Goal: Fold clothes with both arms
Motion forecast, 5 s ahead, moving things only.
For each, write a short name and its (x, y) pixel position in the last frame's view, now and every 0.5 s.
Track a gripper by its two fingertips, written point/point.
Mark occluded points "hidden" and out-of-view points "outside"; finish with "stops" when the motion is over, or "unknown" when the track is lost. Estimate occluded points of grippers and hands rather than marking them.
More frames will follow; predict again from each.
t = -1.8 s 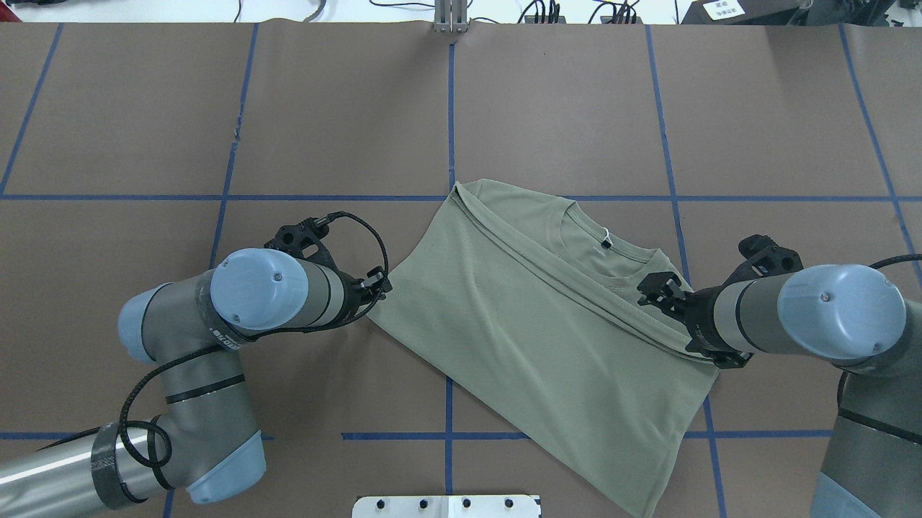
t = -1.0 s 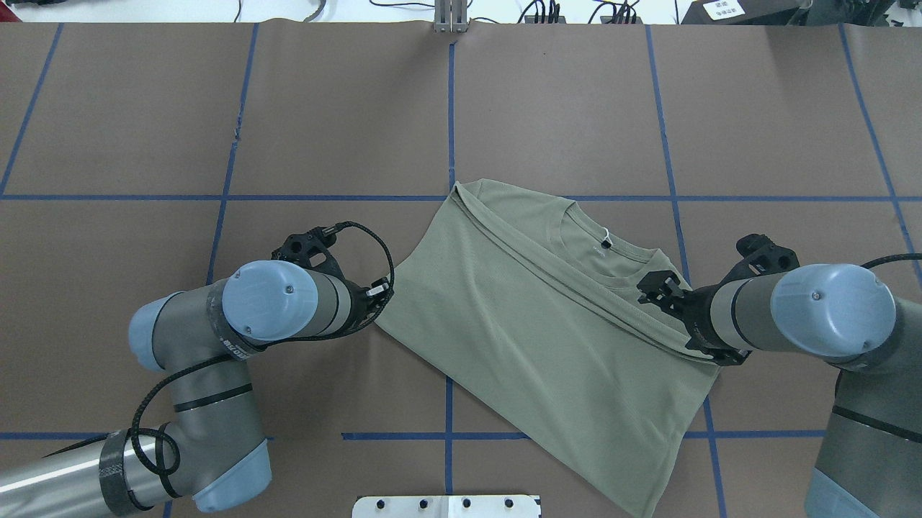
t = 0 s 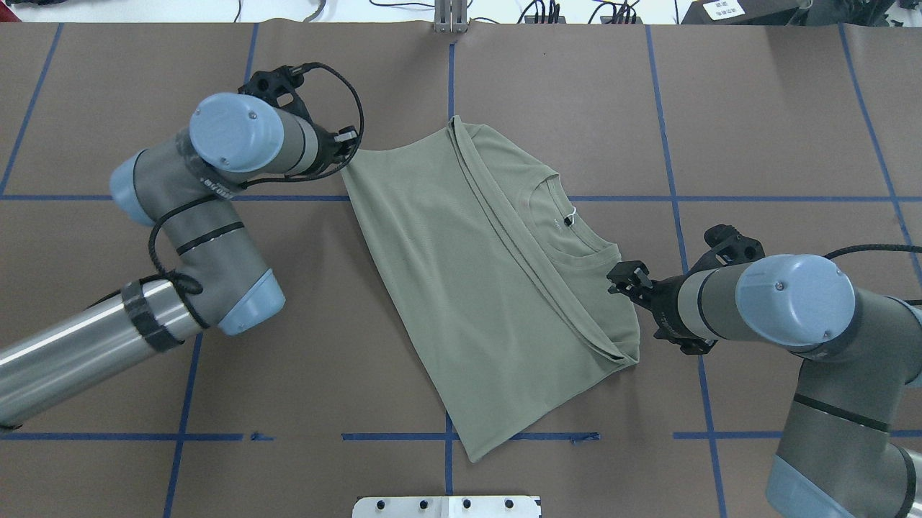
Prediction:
green T-shirt: (487, 273) (465, 237) (458, 223) (458, 223) (458, 223) (458, 223) (458, 223) (458, 223) (458, 223) (460, 225) (465, 230)
robot's left gripper: (340, 156)/(341, 155) (365, 83)/(366, 82) (356, 78)/(368, 72) (332, 110)/(357, 97) (322, 120)/(348, 106) stops
robot's right gripper: (613, 288)/(655, 329) (595, 265)/(635, 306) (580, 262)/(621, 301) (531, 272)/(582, 294) (500, 298)/(553, 296) (507, 322)/(535, 309) (509, 342)/(534, 326) (512, 341)/(528, 331) (524, 328)/(525, 328) (561, 325)/(562, 324) (572, 351)/(573, 351)

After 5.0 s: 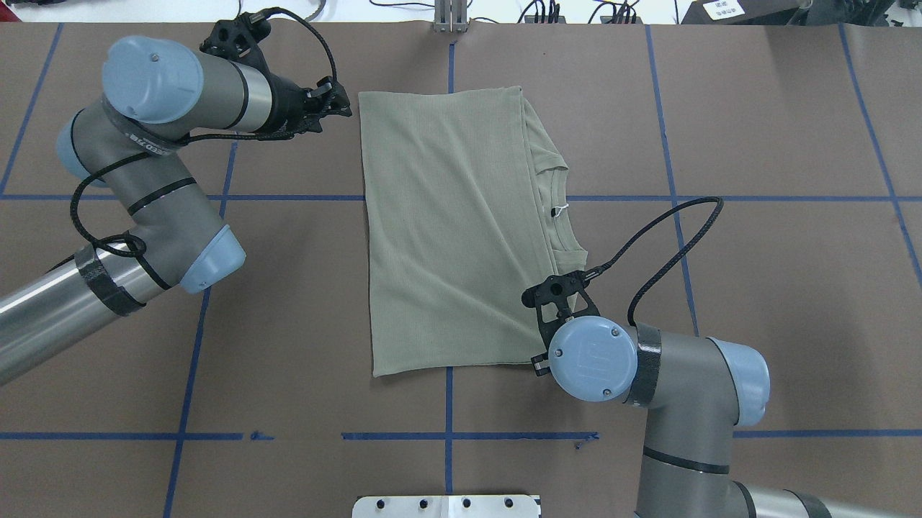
robot's left gripper: (321, 126)/(348, 111) (321, 126)/(348, 111) (321, 127)/(348, 111) (321, 128)/(348, 112) (321, 128)/(348, 113) (321, 128)/(348, 112) (321, 128)/(348, 112) (320, 128)/(347, 112) (317, 130)/(344, 115) (346, 215)/(371, 195) (367, 327)/(393, 306)
robot's right gripper: (572, 351)/(573, 351) (560, 340)/(575, 335) (548, 319)/(582, 319) (532, 316)/(562, 334) (535, 320)/(565, 343) (544, 323)/(576, 348) (537, 330)/(569, 355) (545, 337)/(557, 347) (545, 334)/(549, 337) (545, 344)/(548, 347) (545, 362)/(548, 365)

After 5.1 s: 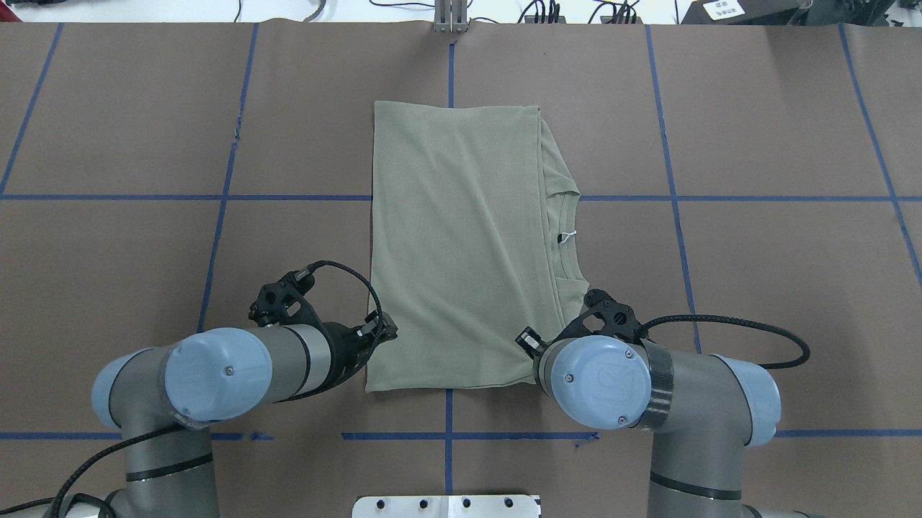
green T-shirt: (473, 249) (473, 249) (473, 249) (473, 251) (473, 269) (474, 294) (474, 274) (474, 263) (473, 257) (471, 252) (470, 240)
robot's left gripper: (367, 349)/(393, 328) (363, 385)/(389, 366) (364, 388)/(385, 372) (373, 380)/(374, 379) (352, 388)/(353, 388) (355, 421)/(356, 420) (375, 329)/(376, 328) (364, 210)/(365, 209) (370, 187)/(371, 187) (372, 169)/(373, 168) (335, 130)/(356, 118)
robot's right gripper: (545, 363)/(548, 366) (547, 364)/(550, 367) (547, 363)/(550, 366) (545, 363)/(549, 366) (545, 364)/(548, 367) (562, 406)/(566, 410) (569, 338)/(573, 341) (547, 226)/(550, 229) (536, 197)/(539, 200) (534, 181)/(546, 190) (566, 130)/(610, 142)

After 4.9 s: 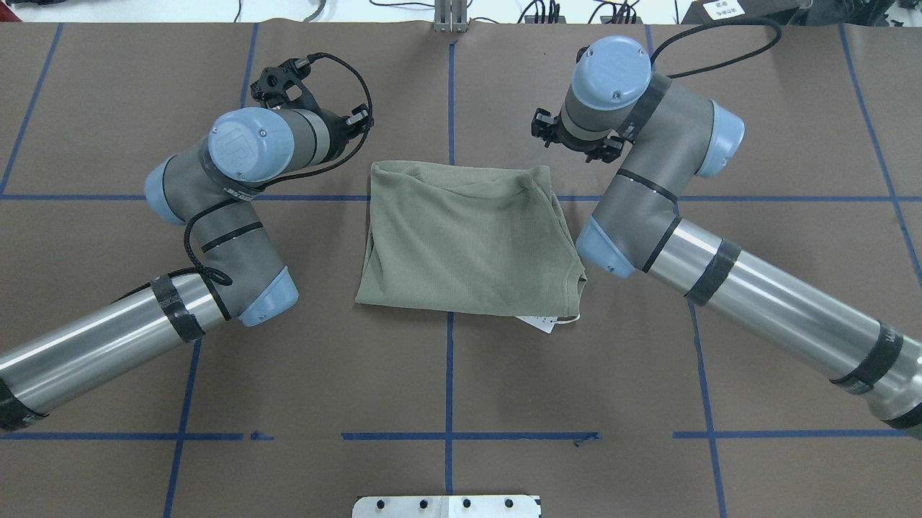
robot's left gripper: (347, 136)/(362, 127) (299, 119)/(322, 111) (153, 110)/(178, 112) outside outside outside outside stops
robot's right gripper: (552, 143)/(589, 156) (617, 111)/(668, 122) (777, 111)/(832, 115) outside outside outside outside outside stops

